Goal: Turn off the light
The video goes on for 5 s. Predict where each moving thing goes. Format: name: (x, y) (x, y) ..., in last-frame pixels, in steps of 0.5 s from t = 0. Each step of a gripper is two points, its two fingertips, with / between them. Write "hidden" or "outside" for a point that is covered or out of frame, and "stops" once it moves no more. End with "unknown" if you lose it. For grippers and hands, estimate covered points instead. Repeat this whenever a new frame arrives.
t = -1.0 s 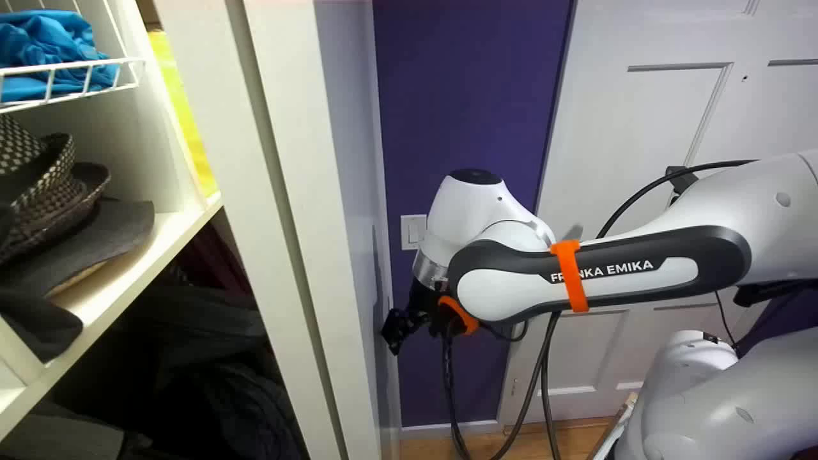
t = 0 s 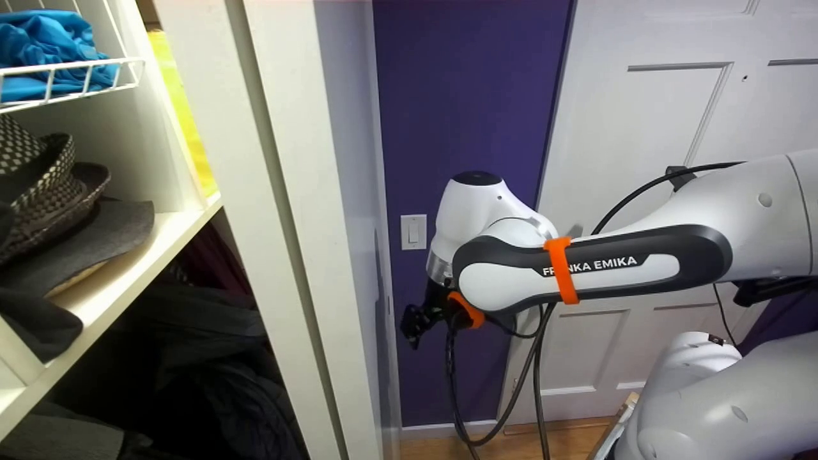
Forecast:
gripper: (452, 331)/(416, 344) (489, 305)/(455, 319) (497, 289)/(465, 302) (498, 285)/(467, 298) (498, 258)/(469, 270) (478, 243)/(451, 254) (473, 242)/(447, 253) (471, 236)/(444, 248) (455, 229)/(441, 235) (441, 233)/(441, 233) (433, 233)/(433, 233)

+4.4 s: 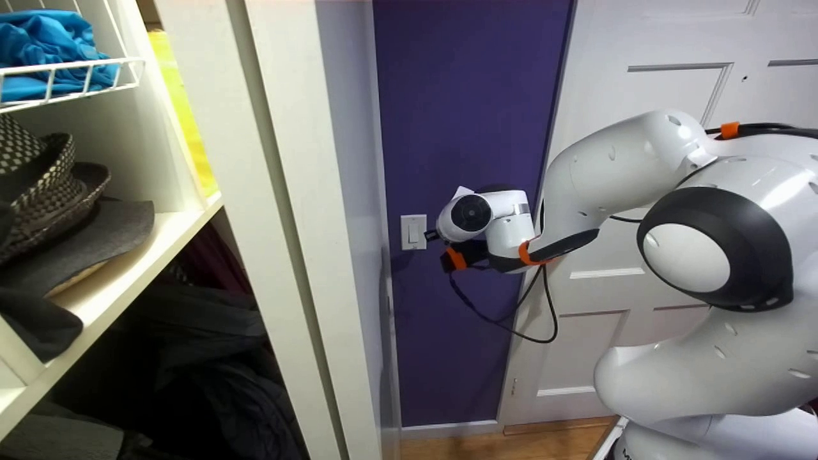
gripper: (444, 232)/(441, 233) (435, 233)/(434, 233) (430, 239)/(429, 239) (421, 242)/(420, 242) (412, 242)/(411, 242) (409, 243)/(409, 243) (414, 240)/(413, 240) (427, 240)/(416, 244) (447, 239)/(422, 250) (459, 235)/(431, 246) (465, 228)/(436, 240)

